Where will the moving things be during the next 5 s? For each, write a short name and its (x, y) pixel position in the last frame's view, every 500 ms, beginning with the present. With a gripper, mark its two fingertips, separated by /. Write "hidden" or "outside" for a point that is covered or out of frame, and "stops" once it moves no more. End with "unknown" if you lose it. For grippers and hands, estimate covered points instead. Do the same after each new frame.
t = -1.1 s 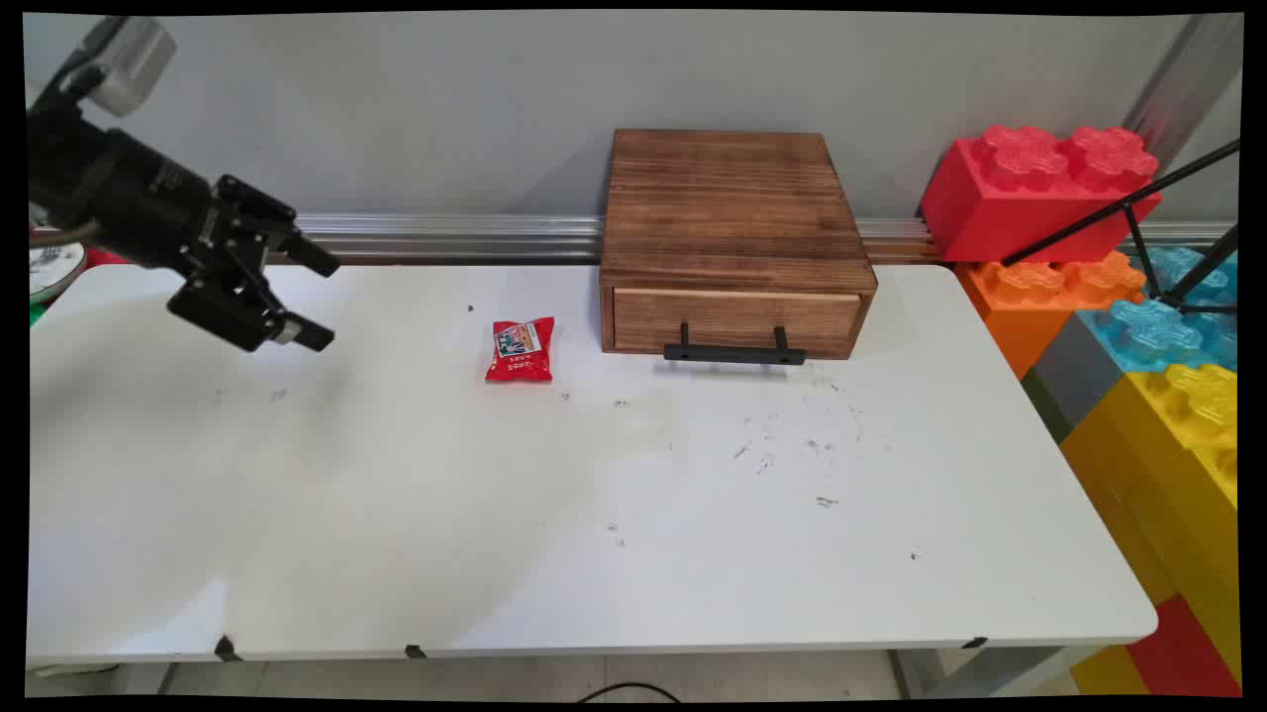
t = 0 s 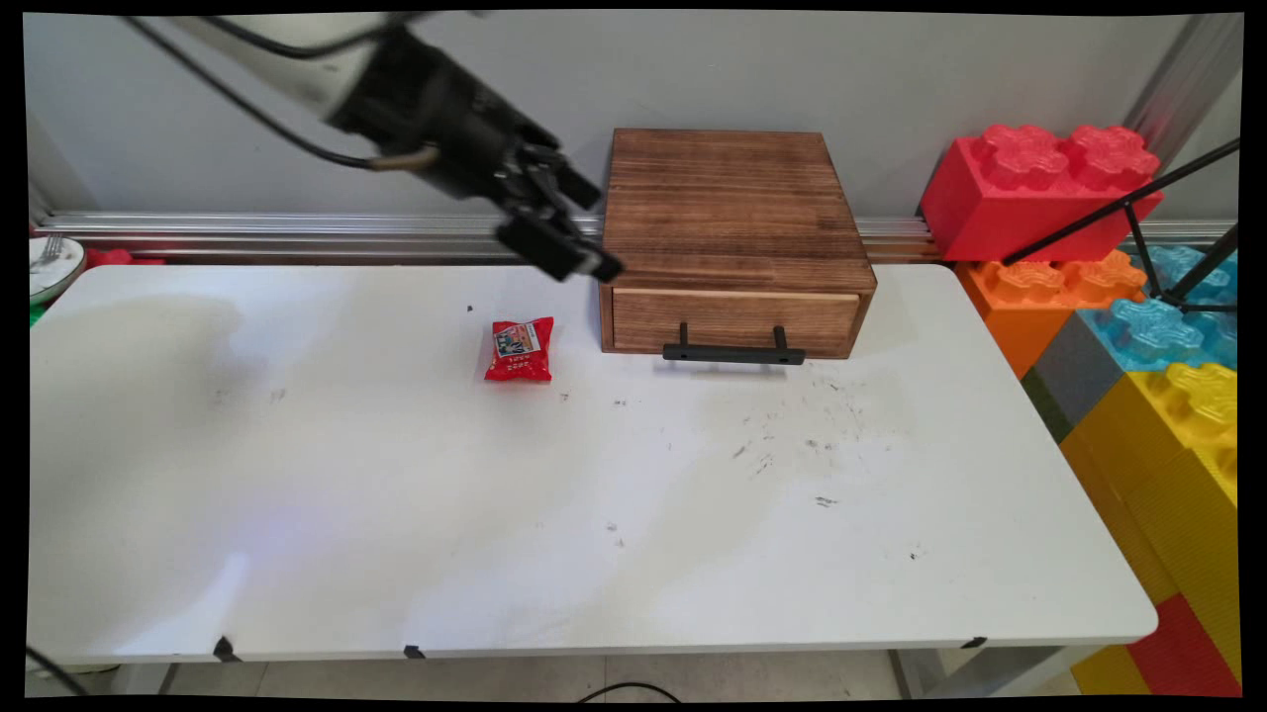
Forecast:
black robot gripper: (596, 200)/(618, 271) (689, 235)/(710, 308) (738, 270)/(758, 340) (755, 301)/(772, 364) (754, 320)/(766, 380) (749, 330)/(759, 389) (743, 339)/(751, 398) (741, 345)/(749, 404) (741, 355)/(749, 417) (742, 365)/(750, 431) (742, 376)/(750, 445)

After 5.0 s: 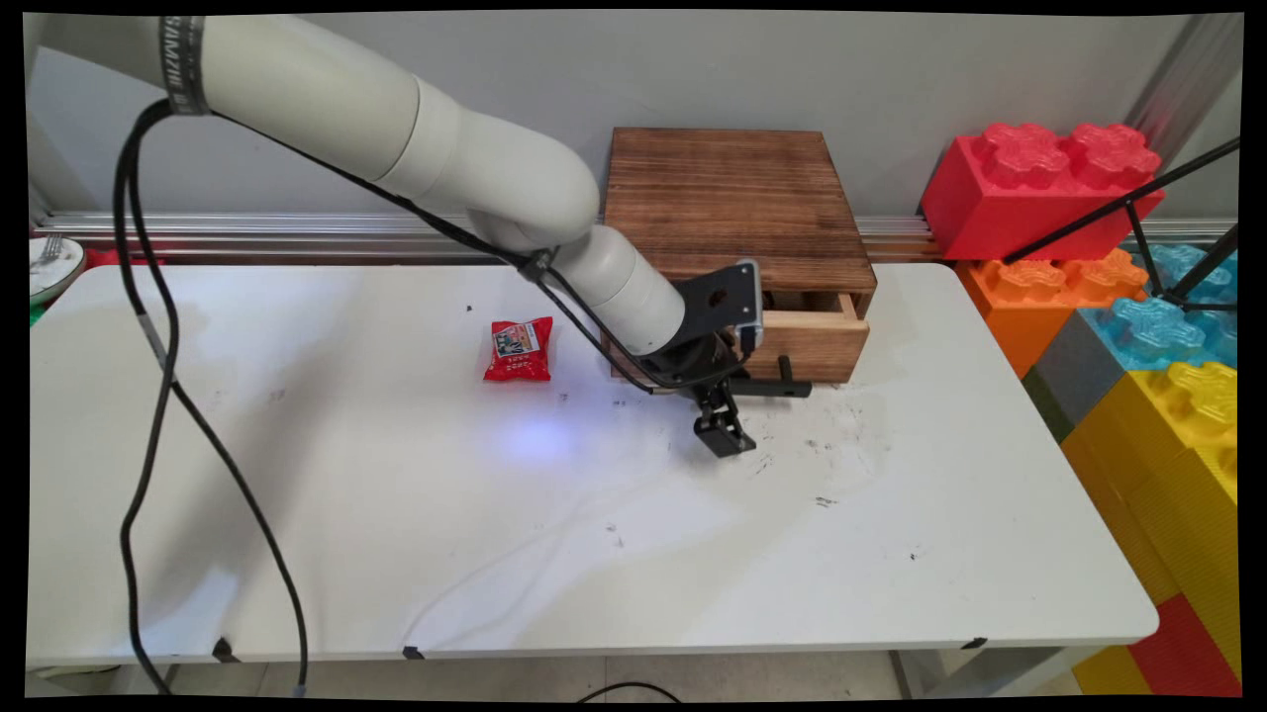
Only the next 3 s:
wooden drawer with black handle: (734, 289) (738, 310) (741, 333) (744, 355) (747, 374) (749, 392) (750, 403)
small blue box: hidden (734, 291) (737, 307) (740, 326) (743, 344) (745, 360) (746, 370)
dark green and yellow packet: (750, 299) (754, 322) (757, 346) (760, 371) (763, 392) (765, 410) (766, 423)
black robot gripper: (742, 376)/(750, 445) (741, 404)/(747, 478) (741, 435)/(749, 514) (742, 466)/(752, 550) (747, 492)/(757, 581) (748, 516)/(758, 610) (748, 532)/(758, 629)

